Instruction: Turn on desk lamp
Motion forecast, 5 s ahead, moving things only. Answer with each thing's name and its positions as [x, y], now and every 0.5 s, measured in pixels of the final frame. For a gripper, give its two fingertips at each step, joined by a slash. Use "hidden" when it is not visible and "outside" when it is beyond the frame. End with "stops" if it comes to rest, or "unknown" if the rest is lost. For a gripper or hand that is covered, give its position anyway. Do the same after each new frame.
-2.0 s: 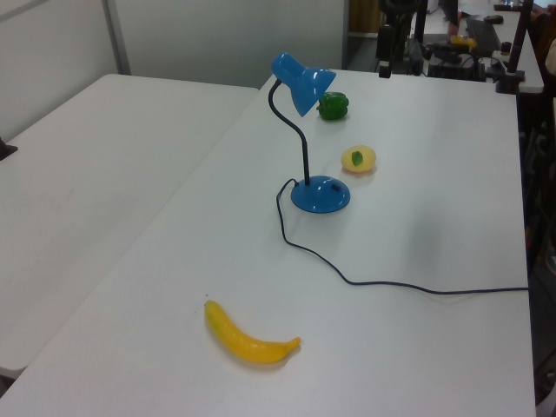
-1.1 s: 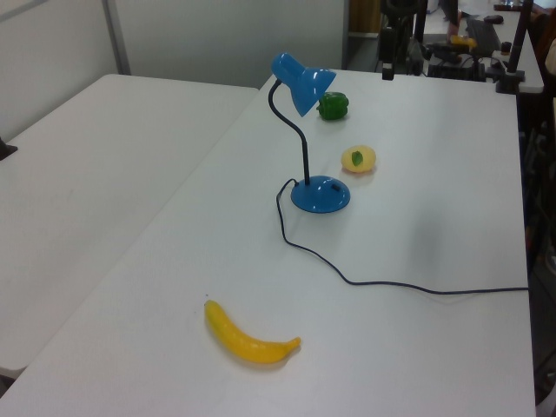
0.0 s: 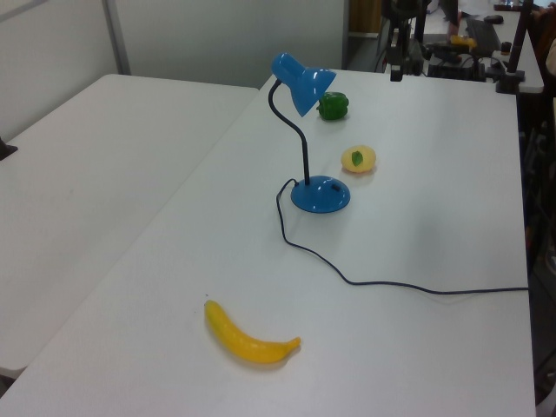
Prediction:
gripper: [396, 81]/[396, 81] [404, 111]/[404, 111] [400, 146]/[400, 146] [386, 175]/[386, 175] [363, 189]/[363, 190] [348, 184]/[348, 184] [339, 182]/[339, 182] [336, 183]/[336, 184] stops

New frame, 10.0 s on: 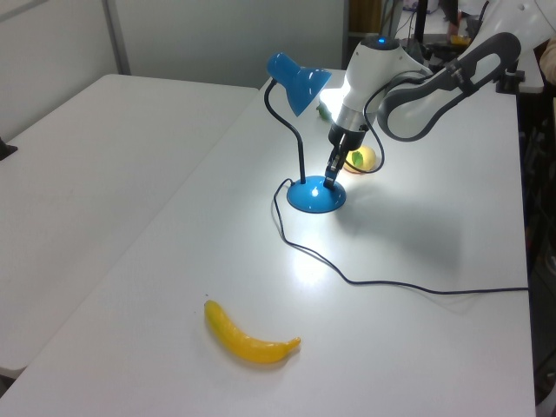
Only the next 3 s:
gripper: [328, 186]/[328, 186] [337, 185]/[337, 185] [365, 179]/[365, 179] [385, 144]/[385, 144] [392, 94]/[392, 96] [408, 65]/[401, 76] [414, 52]/[403, 69]

